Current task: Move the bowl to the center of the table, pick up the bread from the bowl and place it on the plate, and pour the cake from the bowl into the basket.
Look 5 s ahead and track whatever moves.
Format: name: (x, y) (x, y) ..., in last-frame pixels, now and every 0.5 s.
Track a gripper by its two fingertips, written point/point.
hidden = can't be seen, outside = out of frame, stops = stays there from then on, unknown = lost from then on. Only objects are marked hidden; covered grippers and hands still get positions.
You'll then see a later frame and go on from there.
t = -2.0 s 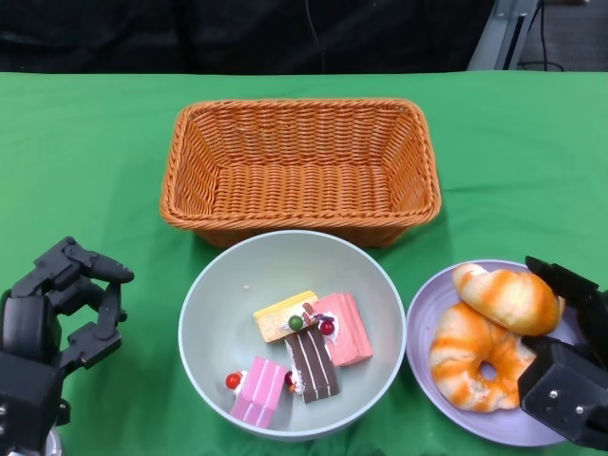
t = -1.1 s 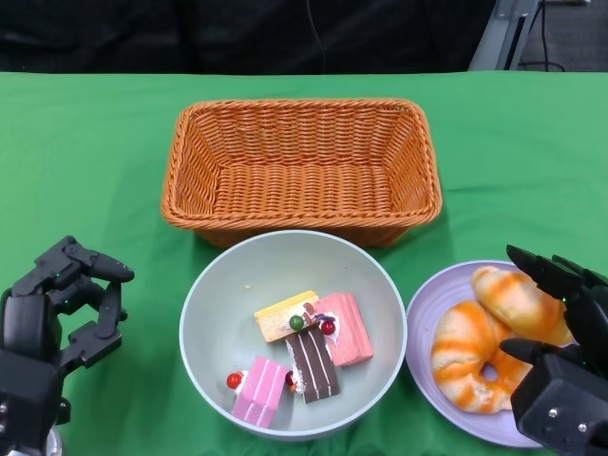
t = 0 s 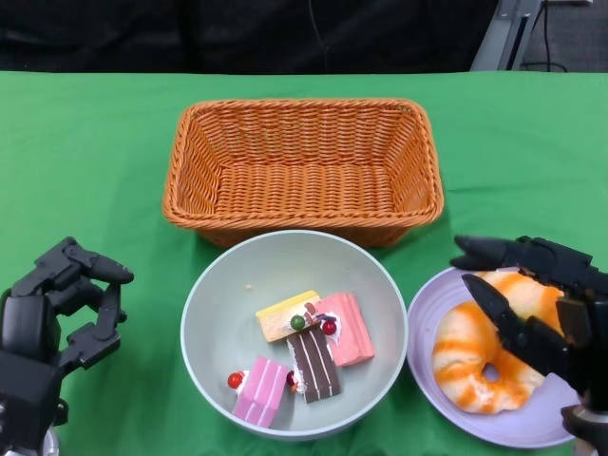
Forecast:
pale grey-green bowl: (293, 334) (293, 334) (293, 334) (293, 334) (275, 344) (276, 343) (286, 341) (296, 340) stops
magenta striped cake: (258, 391) (258, 391) (258, 391) (258, 391) (248, 399) (247, 399) (252, 396) (256, 393) stops
salmon pink cake: (342, 330) (342, 330) (342, 330) (342, 330) (336, 333) (336, 334) (341, 337) (347, 342) stops
left robot gripper: (116, 283)/(132, 276) (147, 319)/(161, 235) (154, 378)/(203, 271) (195, 393)/(265, 329) (190, 393)/(246, 369) (200, 388)/(255, 363) (209, 373)/(259, 347) (195, 348)/(251, 309) (171, 352)/(239, 305) (165, 389)/(237, 354) (160, 395)/(231, 367)
right robot gripper: (464, 276)/(456, 239) (487, 284)/(466, 277) (495, 276)/(478, 268) (494, 275)/(480, 265) (485, 289)/(470, 279) (477, 300)/(462, 291) (473, 302)/(458, 293) (471, 300)/(456, 292) (472, 300)/(457, 291) stops

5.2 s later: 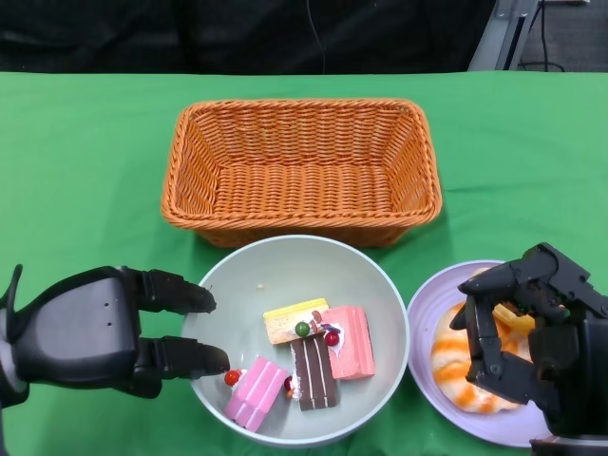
pale grey-green bowl: (295, 340) (295, 340) (295, 340) (295, 340) (293, 338) (290, 335) (293, 331) (298, 324) (297, 320) (304, 315) (313, 281)
magenta striped cake: (256, 393) (256, 393) (256, 393) (256, 393) (255, 392) (254, 391) (256, 384) (264, 373) (268, 370) (274, 364) (287, 333)
chocolate striped cake: (313, 372) (313, 372) (313, 372) (313, 372) (312, 368) (311, 365) (312, 361) (315, 355) (316, 352) (321, 346) (334, 313)
yellow cake: (296, 321) (296, 321) (296, 321) (296, 321) (292, 319) (289, 316) (290, 313) (294, 308) (295, 305) (298, 301) (307, 272)
salmon pink cake: (347, 342) (347, 342) (347, 342) (347, 342) (344, 337) (342, 332) (343, 328) (346, 323) (346, 319) (351, 313) (361, 277)
left robot gripper: (159, 390)/(228, 363) (168, 395)/(236, 372) (180, 399)/(247, 376) (194, 402)/(256, 377) (200, 406)/(252, 387) (202, 409)/(247, 393) (207, 404)/(243, 394) (213, 393)/(237, 389) (214, 390)/(236, 386) (221, 385)/(243, 380) (236, 358)/(256, 347)
right robot gripper: (474, 297)/(459, 288) (470, 301)/(456, 292) (466, 304)/(453, 296) (465, 306)/(452, 297) (466, 306)/(453, 298) (465, 307)/(452, 299) (462, 310)/(449, 302) (459, 312)/(446, 304) (456, 312)/(444, 305) stops

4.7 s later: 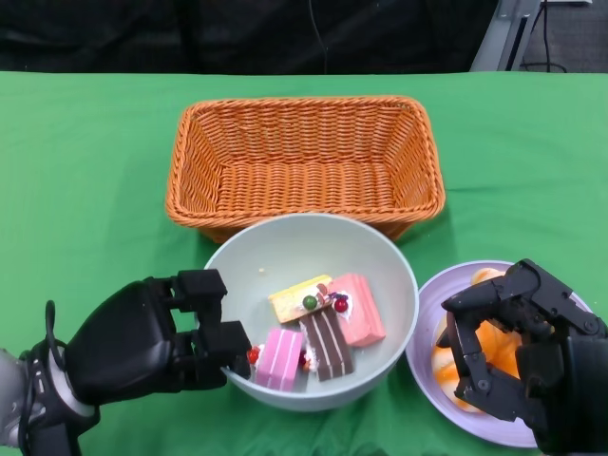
pale grey-green bowl: (308, 312) (316, 261) (324, 211) (333, 168) (344, 153) (355, 137) (358, 124) (352, 113) (357, 82) (343, 58) (337, 48)
magenta striped cake: (277, 360) (294, 315) (310, 270) (323, 234) hidden hidden hidden hidden hidden hidden hidden
chocolate striped cake: (325, 343) (341, 293) (356, 243) (369, 203) hidden hidden hidden hidden hidden hidden hidden
yellow cake: (301, 298) (311, 254) (321, 209) (329, 174) hidden hidden hidden hidden hidden hidden hidden
salmon pink cake: (354, 310) (366, 255) (377, 201) (386, 158) hidden hidden hidden hidden hidden hidden (285, 149)
left robot gripper: (225, 381)/(248, 375) (243, 342)/(261, 328) (261, 303)/(274, 282) (280, 266)/(287, 238) (304, 237)/(295, 205) (328, 209)/(304, 173) (345, 187)/(309, 149) (352, 173)/(309, 138) (360, 131)/(309, 106) (347, 79)/(294, 72) (328, 20)/(280, 40)

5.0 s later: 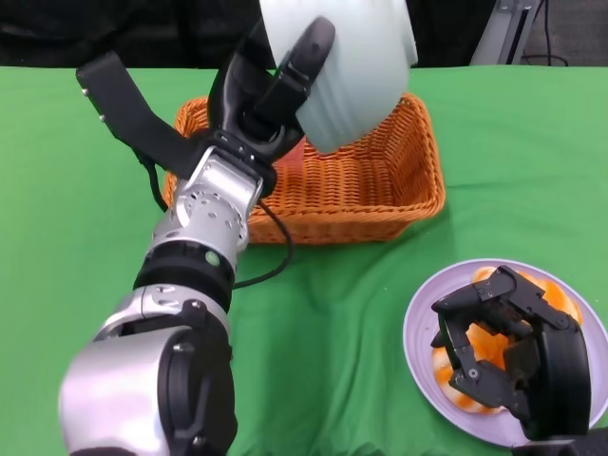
pale grey-green bowl: (337, 48) (332, 63) (325, 51) (320, 47) (318, 39) (323, 28) (309, 22) (269, 74) (248, 152) (245, 253) (223, 309)
magenta striped cake: hidden (344, 182) (355, 176) stops
salmon pink cake: (285, 149) (274, 181) (272, 181) (272, 181) (272, 181) (272, 181) (272, 181) hidden hidden hidden (272, 181)
left robot gripper: (328, 20)/(280, 40) (304, 28)/(275, 57) (281, 12)/(266, 52) (272, 9)/(261, 49) (286, 5)/(261, 37) (314, 38)/(273, 40) (314, 116)/(286, 74) (253, 183)/(263, 147) (211, 264)/(231, 252) (193, 356)/(214, 355) (173, 407)/(189, 404)

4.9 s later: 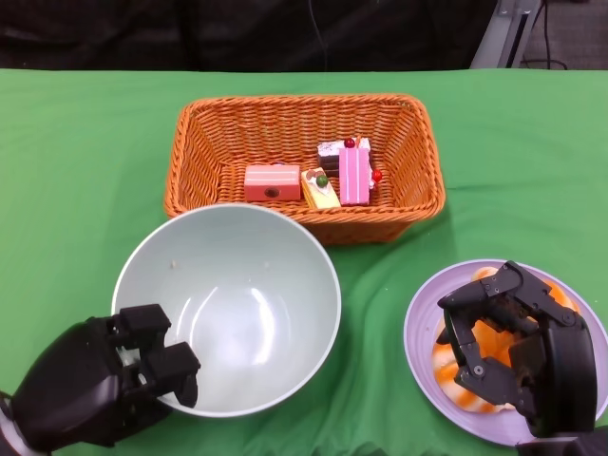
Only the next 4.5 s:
pale grey-green bowl: (226, 310) (213, 305) (216, 309) (230, 303) (240, 307) (239, 314) (226, 316) (231, 314) (237, 312) (238, 312)
left robot gripper: (173, 407)/(189, 404) (172, 411)/(189, 403) (188, 417)/(219, 404) (208, 416)/(249, 366) (224, 406)/(258, 301) (239, 385)/(262, 262) (231, 336)/(249, 262) (224, 324)/(244, 321) (244, 334)/(263, 359) (265, 351)/(283, 377)
right robot gripper: (448, 311)/(439, 302) (450, 309)/(441, 300) (450, 309)/(440, 301) (450, 310)/(440, 301) (449, 314)/(440, 305) (445, 318)/(435, 311) (441, 324)/(432, 316) (428, 332)/(421, 323) (406, 346)/(397, 337) (382, 367)/(373, 359)

